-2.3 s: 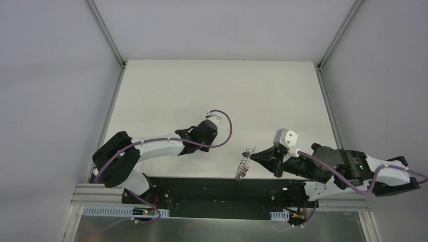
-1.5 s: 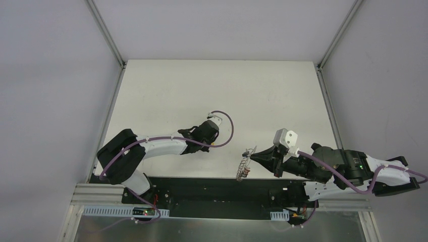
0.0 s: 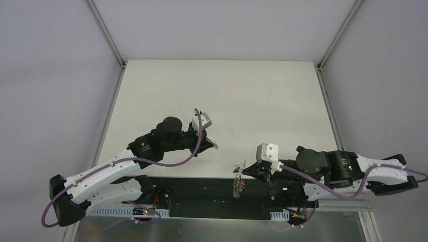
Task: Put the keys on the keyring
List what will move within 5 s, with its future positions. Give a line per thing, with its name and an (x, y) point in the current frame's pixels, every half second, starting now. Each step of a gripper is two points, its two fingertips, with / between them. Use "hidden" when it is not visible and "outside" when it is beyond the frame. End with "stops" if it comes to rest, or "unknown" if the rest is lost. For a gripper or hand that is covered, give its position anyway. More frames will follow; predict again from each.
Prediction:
metal keyring holder with rings and tags: (239, 180) (231, 178) (223, 174) (218, 170) (218, 175) (220, 185) (216, 191) (207, 189) (204, 187) (205, 189) (201, 184)
yellow-headed key: (215, 146) (211, 154) (208, 160) (206, 160) (206, 164) (203, 173) (202, 177) (201, 178) stops
robot's left gripper: (214, 144)/(214, 144) (210, 152)/(210, 153) (205, 157)/(205, 158) (204, 158)/(204, 159) (205, 162)/(205, 163) (201, 172)/(201, 173) (200, 175)/(199, 176) (198, 177)/(197, 178) stops
robot's right gripper: (242, 171)/(242, 171) (232, 174)/(232, 174) (224, 166)/(224, 166) (221, 162)/(221, 161) (221, 162)/(221, 162) (224, 175)/(224, 175) (215, 180)/(215, 180) (209, 177)/(208, 177) (207, 178)/(206, 178) (205, 178)/(205, 178) (203, 175)/(203, 174)

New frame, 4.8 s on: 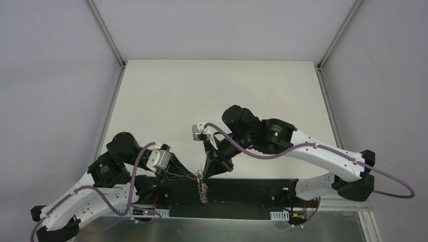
metal keyring holder with rings and tags: (202, 186) (199, 181) (204, 180) (202, 175) (205, 170) (205, 177) (202, 174) (204, 175) (204, 175) (202, 172) (203, 175)
yellow-headed key: (199, 178) (196, 179) (199, 178) (200, 175) (202, 173) (203, 170) stops
robot's left gripper: (196, 178)/(196, 179) (196, 178)/(196, 179) (196, 177)/(196, 178) (198, 175)/(198, 176) (199, 174)/(198, 178) (196, 165)/(194, 172) (201, 158)/(200, 167) (201, 161)/(200, 167) (200, 162)/(199, 168) (202, 164)/(201, 165) (202, 162)/(202, 163)
robot's right gripper: (203, 176)/(203, 176) (201, 172)/(201, 172) (202, 168)/(202, 168) (204, 165)/(204, 165) (205, 161)/(205, 160) (206, 165)/(206, 165) (204, 166)/(204, 166) (203, 164)/(203, 164) stops

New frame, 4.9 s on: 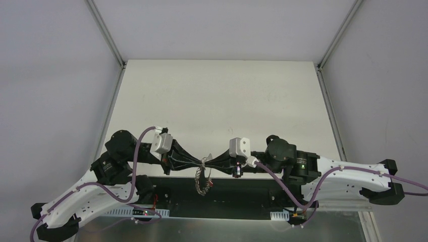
metal keyring holder with rings and tags: (203, 176) (204, 172) (202, 175) (203, 178) (204, 177) (202, 178) (205, 177) (201, 177) (203, 173) (206, 168) (209, 165)
yellow-headed key: (203, 168) (203, 169) (202, 171) (202, 172) (201, 172) (201, 172) (201, 172) (200, 172) (201, 168) (202, 164) (206, 156)
robot's left gripper: (202, 163)/(202, 163) (203, 163)/(203, 164) (204, 166)/(203, 167) (203, 168)/(203, 169) (203, 167)/(203, 168) (203, 167)/(203, 168) (203, 166)/(203, 167) (202, 166)/(202, 167) (197, 164)/(196, 169) (199, 160)/(199, 165) (202, 152)/(202, 157)
robot's right gripper: (205, 165)/(205, 163) (212, 162)/(213, 157) (216, 168)/(217, 160) (206, 166)/(208, 159) (203, 166)/(205, 160) (201, 167)/(203, 161) (201, 166)/(202, 163) (201, 166)/(201, 166) (204, 174)/(204, 174) (204, 165)/(204, 165) (208, 155)/(208, 155)

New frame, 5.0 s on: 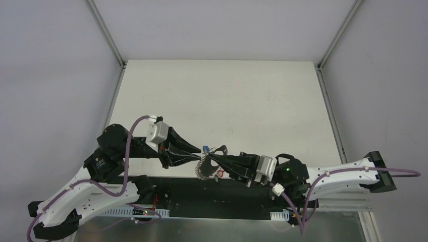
yellow-headed key: (206, 155) (210, 154) (206, 157) (205, 153) (205, 147) (206, 148) (205, 150) (204, 150) stops
robot's left gripper: (202, 151)/(201, 156) (199, 144)/(199, 150) (206, 142)/(204, 150) (198, 146)/(196, 156) (200, 146)/(198, 157) (198, 147)/(196, 158) (196, 148)/(194, 159) (200, 146)/(198, 157) stops

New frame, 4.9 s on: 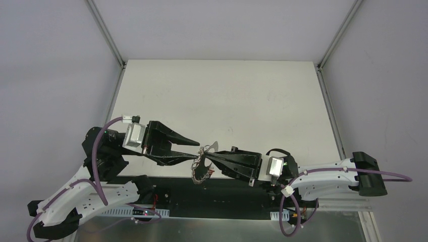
metal keyring holder with rings and tags: (203, 164) (204, 165) (203, 163) (204, 164) (204, 164) (205, 169) (204, 174) stops
yellow-headed key: (201, 151) (202, 151) (203, 151) (203, 152) (202, 152) (204, 161) (203, 167) (203, 168) stops
robot's left gripper: (199, 144)/(197, 155) (202, 145)/(200, 153) (201, 150)/(201, 151) (202, 150)/(202, 151) (202, 150)/(201, 151) (206, 158)/(206, 159) (205, 163)/(205, 164) (204, 165)/(204, 166) stops
robot's right gripper: (205, 154)/(205, 153) (205, 154)/(205, 153) (206, 153)/(206, 153) (209, 150)/(211, 143) (216, 149)/(219, 134) (224, 168)/(226, 154) (216, 167)/(218, 157) (208, 170)/(209, 161) (203, 167)/(205, 159) stops

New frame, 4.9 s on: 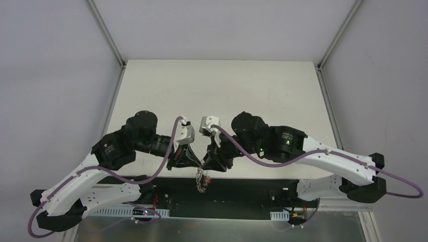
robot's left gripper: (201, 165)/(201, 165) (201, 165)/(201, 165) (201, 165)/(201, 166) (196, 164)/(196, 168) (198, 160)/(196, 167) (203, 152)/(201, 161) (206, 156)/(206, 157) (204, 159)/(203, 162) stops
robot's right gripper: (203, 167)/(204, 160) (201, 165)/(202, 160) (201, 164)/(201, 164) (202, 168)/(202, 168) (208, 163)/(208, 163) stops

